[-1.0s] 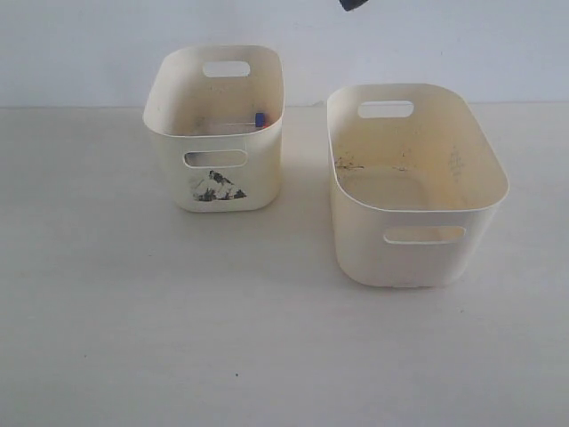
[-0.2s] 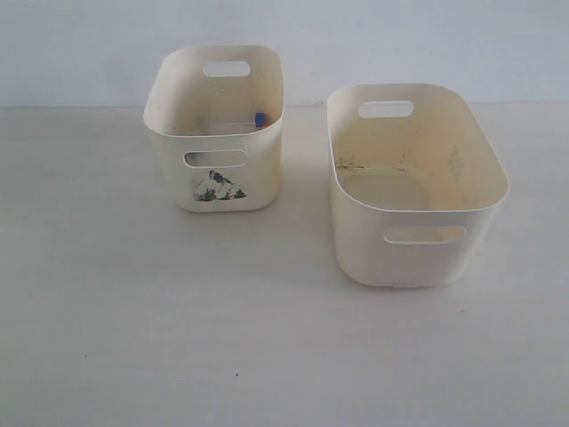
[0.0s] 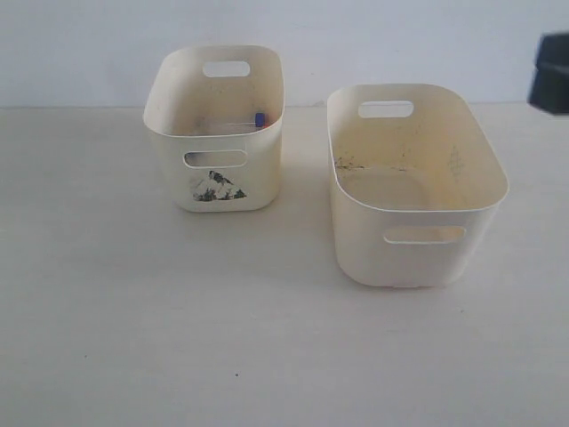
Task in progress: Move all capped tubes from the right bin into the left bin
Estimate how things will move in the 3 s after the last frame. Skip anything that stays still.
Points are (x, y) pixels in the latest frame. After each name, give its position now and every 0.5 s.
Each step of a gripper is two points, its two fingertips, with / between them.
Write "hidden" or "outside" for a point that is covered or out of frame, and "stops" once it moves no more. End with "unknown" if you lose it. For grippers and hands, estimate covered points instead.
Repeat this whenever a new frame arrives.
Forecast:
robot's right gripper: (559, 44)/(560, 44) outside outside outside stops

